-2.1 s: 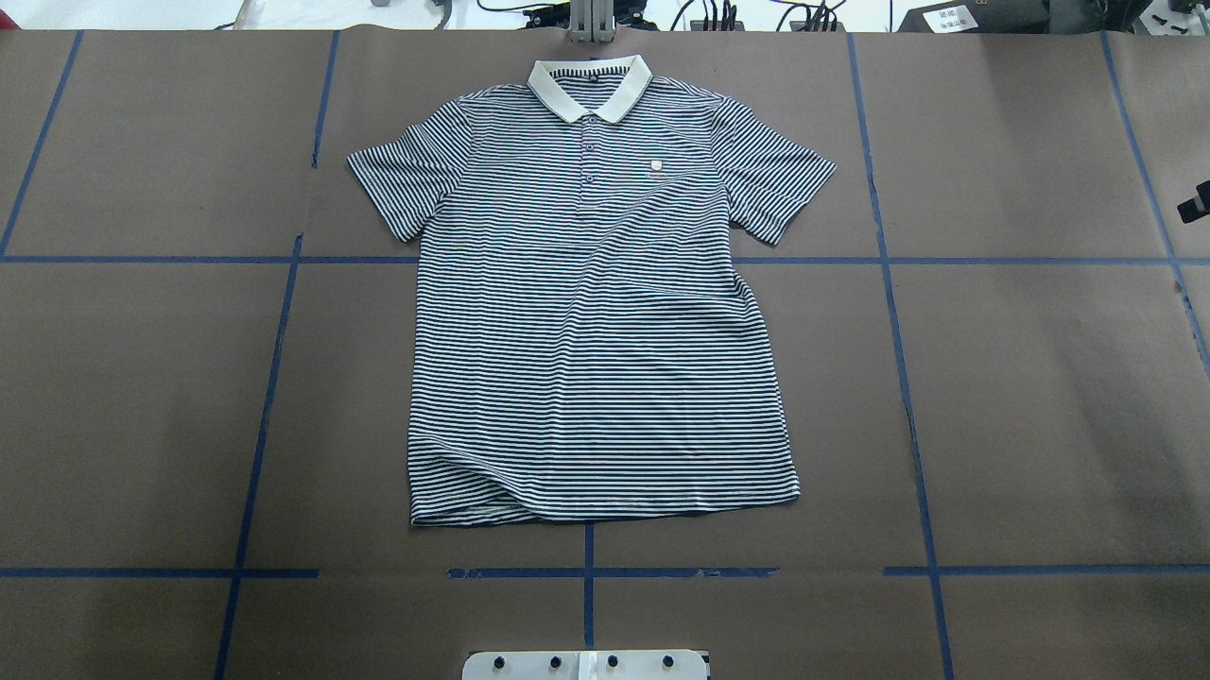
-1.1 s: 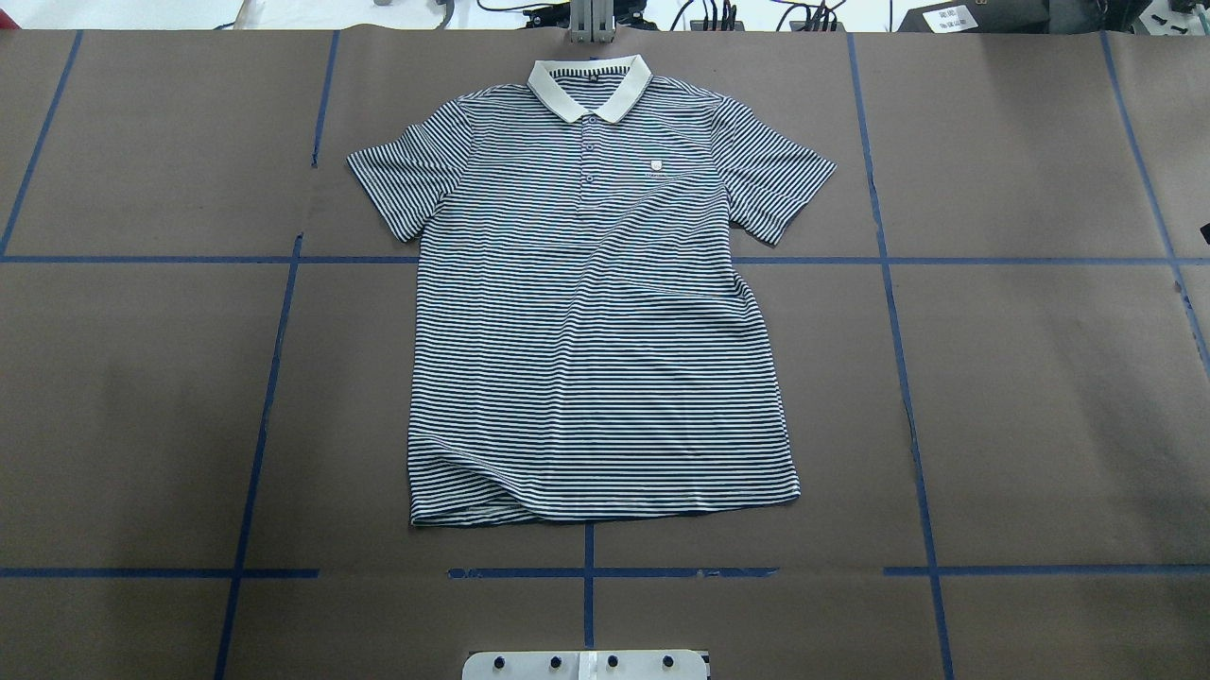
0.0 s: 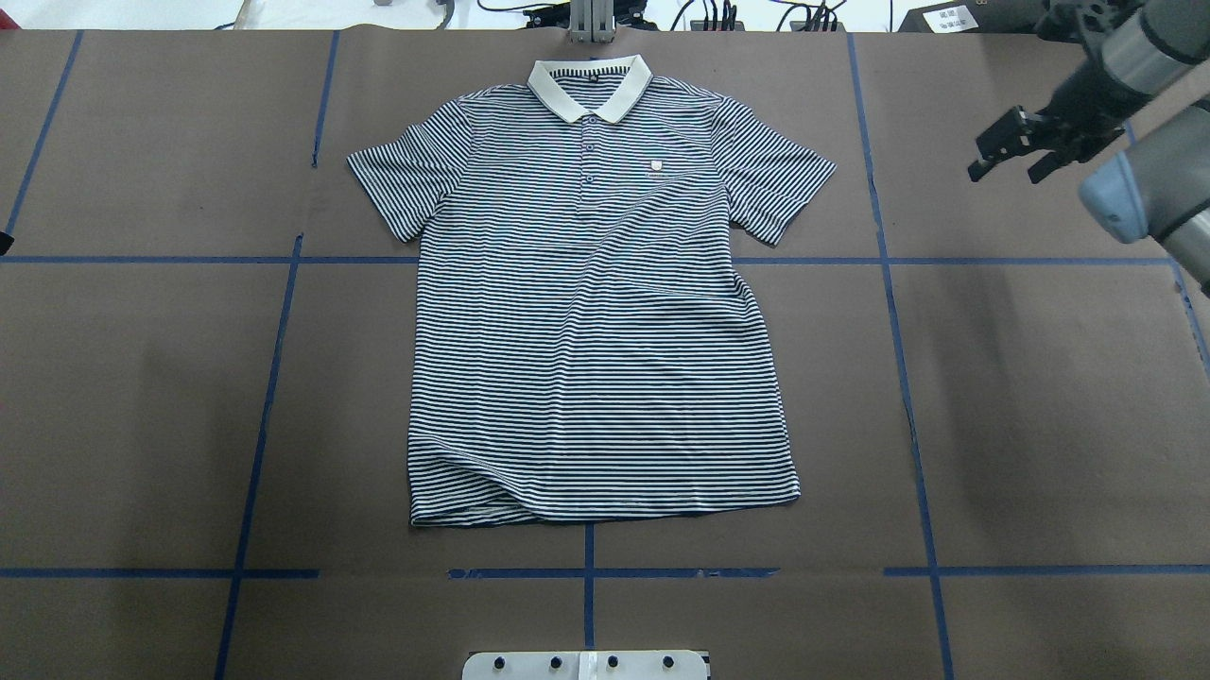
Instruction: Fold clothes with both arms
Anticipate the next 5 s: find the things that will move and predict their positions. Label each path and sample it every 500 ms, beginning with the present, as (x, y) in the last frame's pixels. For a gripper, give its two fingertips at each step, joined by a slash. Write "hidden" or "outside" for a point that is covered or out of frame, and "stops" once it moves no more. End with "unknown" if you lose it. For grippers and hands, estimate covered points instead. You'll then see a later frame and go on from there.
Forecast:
robot's left gripper: outside/(6, 251) outside/(22, 252) outside/(24, 252) outside/(25, 251) outside/(25, 252) outside/(25, 252) outside/(31, 256) outside/(36, 258) (17, 218)/(62, 239) (179, 192)/(234, 202) (282, 180)/(341, 181)
robot's right gripper: (978, 178)/(1036, 179) (872, 136)/(929, 149) (824, 153)/(877, 168) (810, 163)/(856, 175) (810, 165)/(842, 173) (809, 160)/(809, 160) (726, 164)/(726, 164) (654, 151)/(654, 151) (638, 118)/(656, 124) (629, 108)/(688, 129) (694, 135)/(755, 158)

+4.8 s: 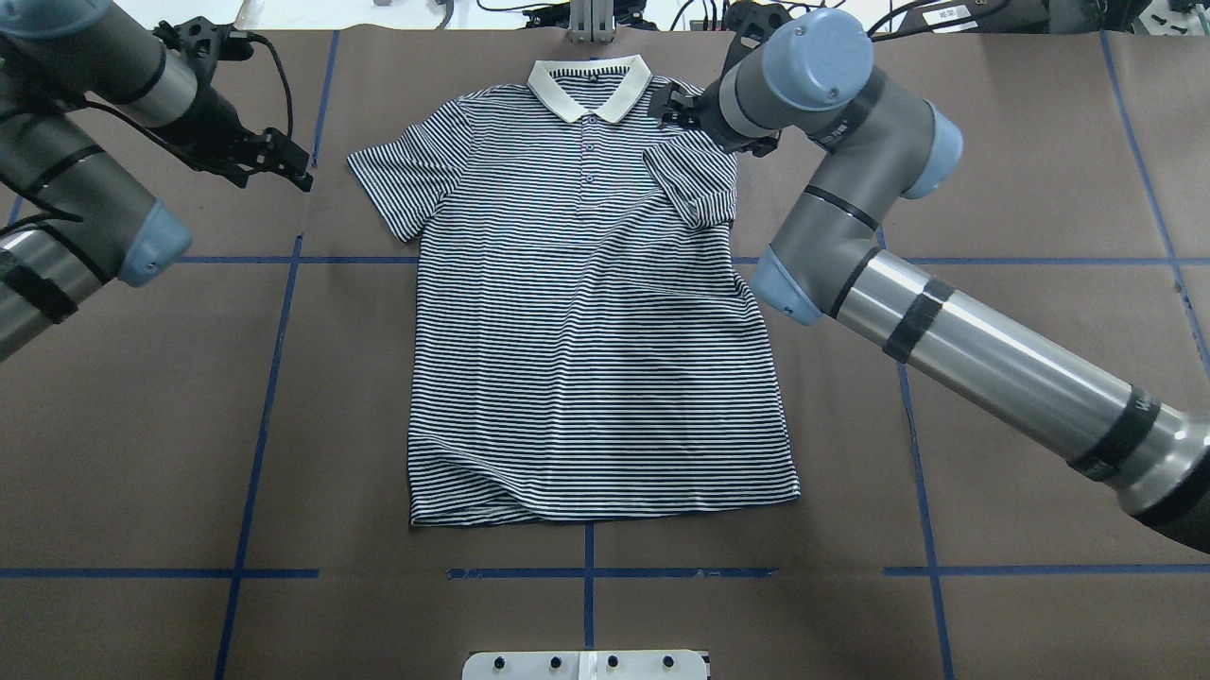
robot's left gripper: (253, 184)/(311, 188) (307, 166)/(364, 167) (332, 171)/(379, 173) (346, 167)/(379, 167) (374, 161)/(374, 161) (354, 152)/(385, 152) (347, 159)/(388, 159) (359, 166)/(389, 167) (396, 146)/(406, 145) (396, 156)/(397, 156) (347, 143)/(369, 145)
robot's right gripper: (666, 125)/(727, 147) (719, 147)/(779, 171) (720, 152)/(781, 175) (720, 153)/(781, 176) (724, 157)/(785, 180) (723, 160)/(783, 182) (719, 163)/(780, 185) (713, 166)/(773, 189) (709, 171)/(770, 194) stops

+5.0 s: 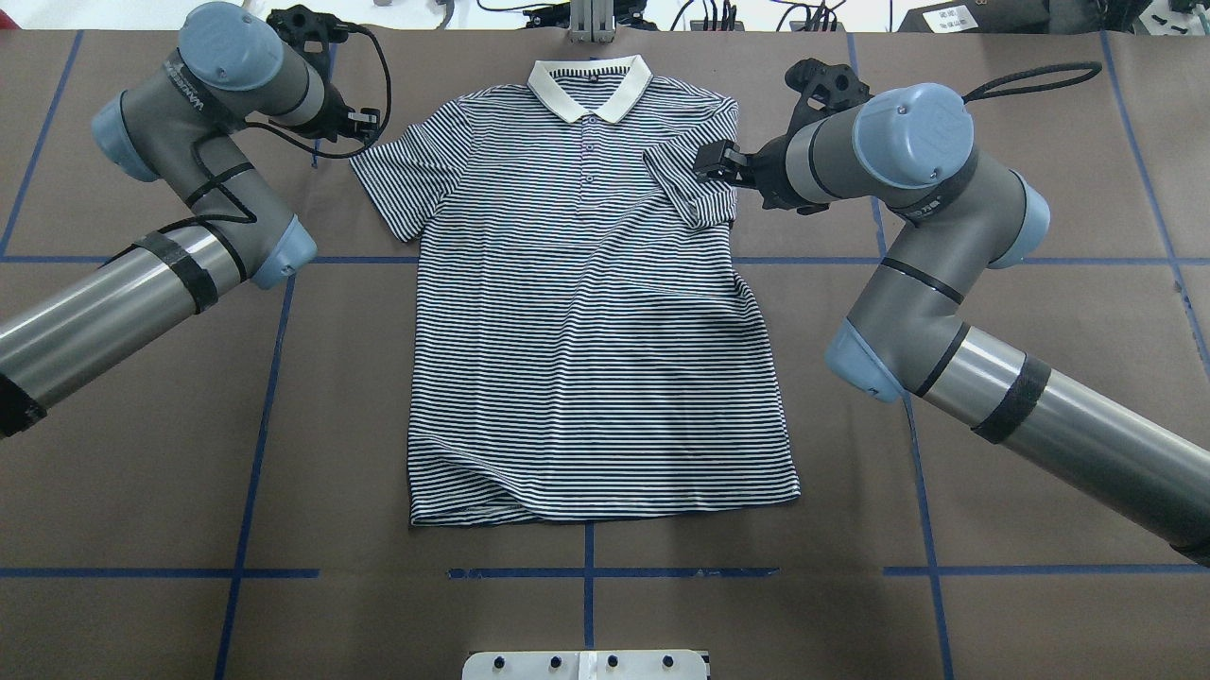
robot's left gripper: (348, 141)/(366, 143) (355, 166)/(390, 168) (373, 166)/(374, 167) (432, 142)/(433, 142) (487, 168)/(488, 168) (499, 150)/(501, 150) (465, 167)/(514, 160) (405, 233)/(458, 226) (396, 247)/(449, 240) (398, 256)/(452, 249) (397, 257)/(451, 251)
robot's right gripper: (703, 176)/(763, 200) (701, 175)/(761, 200) (701, 175)/(761, 200) (702, 176)/(762, 200) (704, 177)/(764, 202) (704, 179)/(764, 203) (712, 227)/(771, 255) (731, 396)/(792, 433) (758, 468)/(815, 509) (765, 472)/(816, 509) (771, 476)/(812, 506)

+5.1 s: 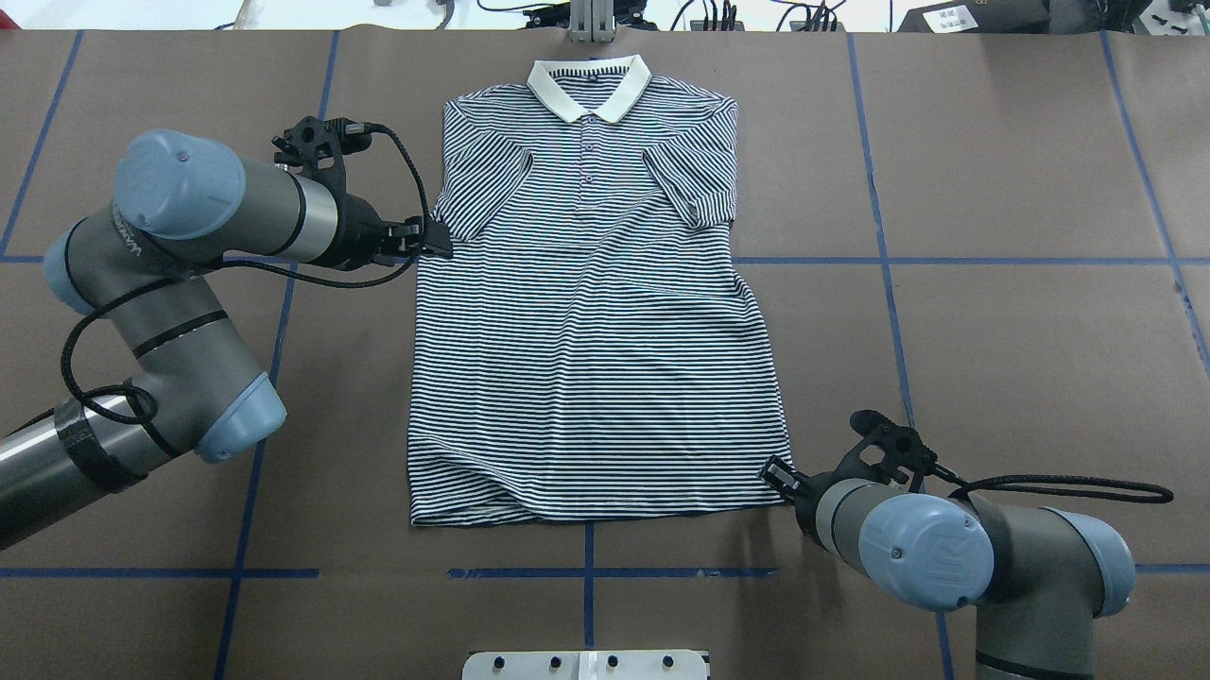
striped polo shirt: (594, 312) (594, 312) (594, 312) (594, 312) (594, 312) (594, 312) (594, 312) (594, 312) (600, 318) (616, 346) (621, 348)
robot's left gripper: (397, 258)/(451, 251) (397, 259)/(450, 253) (393, 267)/(446, 260) (411, 328)/(466, 317) (404, 480)/(460, 465) (404, 532)/(450, 519) (403, 526)/(449, 513) (420, 517)/(433, 513) (436, 515)/(437, 515) (432, 541)/(433, 540) (440, 523)/(441, 522)
robot's right gripper: (772, 477)/(811, 505) (775, 479)/(802, 499) (783, 484)/(788, 488) (783, 479)/(784, 480) (785, 479)/(786, 480) (786, 479)/(787, 480) (789, 479)/(790, 480) (789, 478)/(791, 480) (806, 491)/(807, 492) (840, 533)/(842, 534) (851, 506)/(852, 507)

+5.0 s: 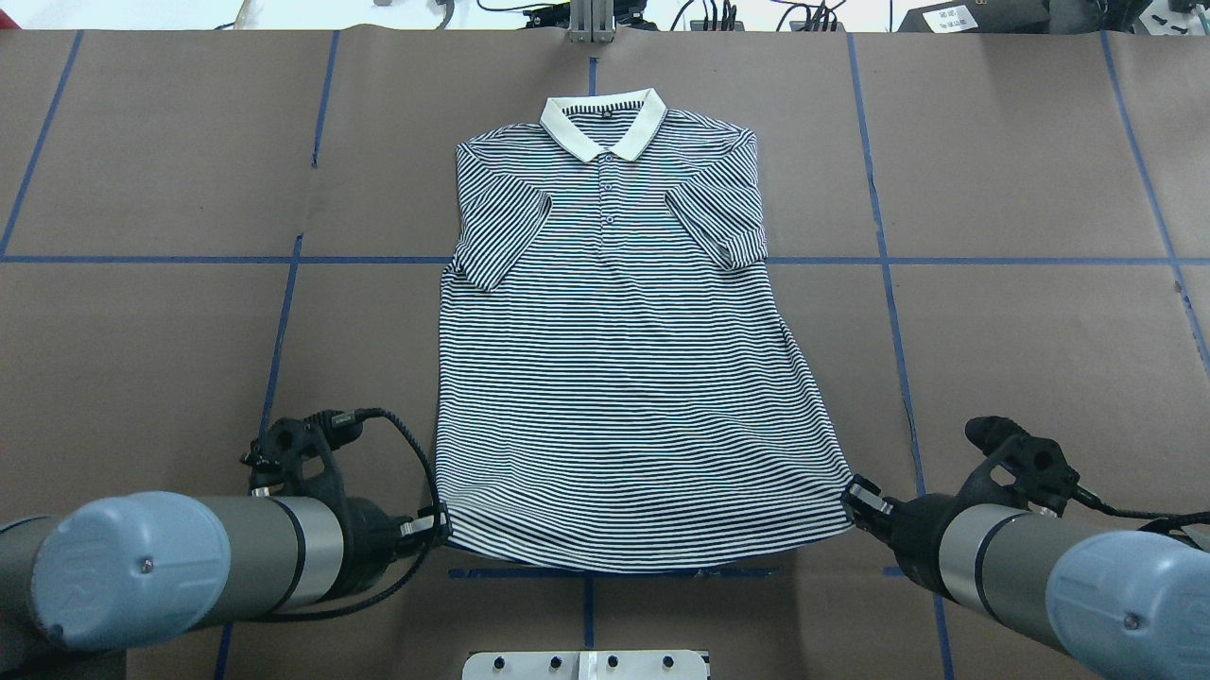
striped polo shirt: (622, 355) (614, 277) (612, 246) (610, 229) stops
robot's left gripper: (439, 532)/(440, 531) (440, 352)/(441, 351) (429, 221)/(430, 221) (423, 184)/(424, 183) (425, 181)/(426, 181) (422, 169)/(423, 168) (425, 163)/(426, 162) (427, 164)/(431, 163) (421, 161)/(450, 154) stops
robot's right gripper: (852, 514)/(854, 515) (790, 360)/(792, 361) (770, 211)/(771, 212) (758, 150)/(760, 151) (761, 150)/(763, 151) (766, 145)/(767, 146) (765, 146)/(766, 147) (765, 154)/(767, 155) (747, 137)/(774, 155) (763, 165)/(814, 205) (773, 254)/(823, 298)

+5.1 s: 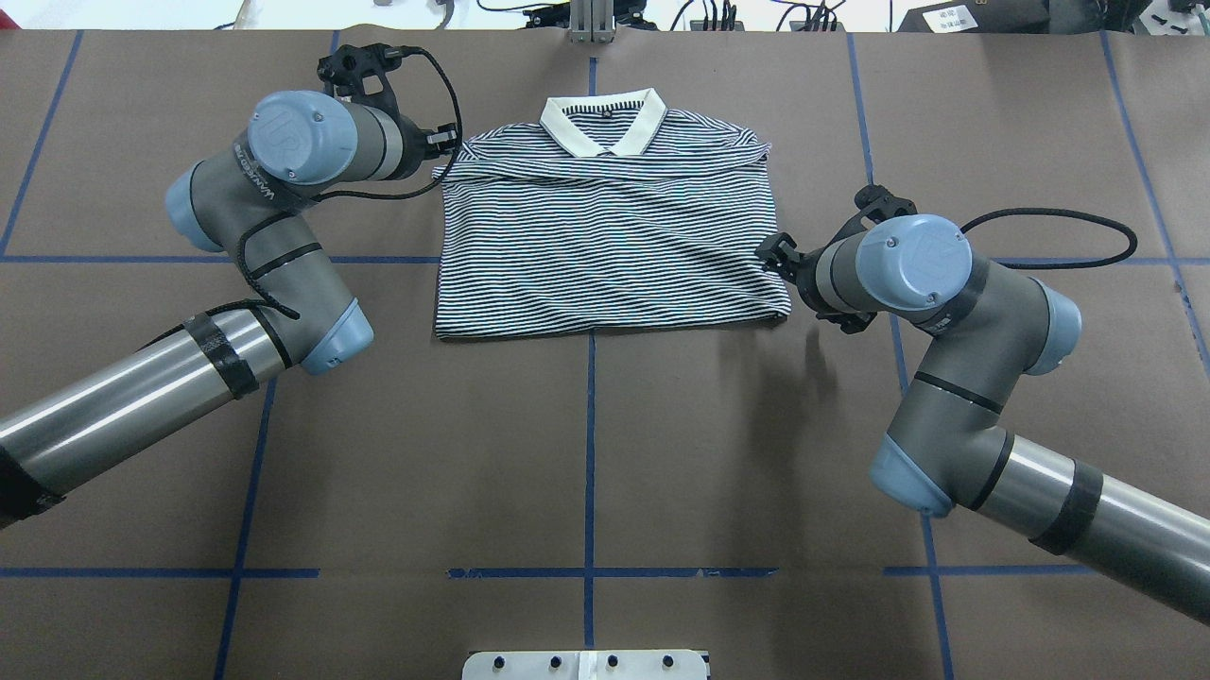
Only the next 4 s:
striped polo shirt: (609, 221) (609, 221) (610, 223) (625, 252) (669, 354) (688, 426) stops
robot's left gripper: (420, 156)/(453, 148) (416, 159)/(450, 151) (414, 161)/(447, 153) (418, 160)/(452, 152) (435, 181)/(470, 172) (473, 276)/(507, 261) (465, 389)/(503, 374) (468, 423)/(506, 410) (477, 416)/(499, 408)
robot's right gripper: (770, 265)/(819, 308) (761, 290)/(799, 322) (770, 306)/(771, 307) (780, 337)/(782, 338) (805, 501)/(807, 502) (803, 590)/(830, 610) (785, 485)/(858, 544) (790, 453)/(861, 514) (790, 452)/(861, 513)

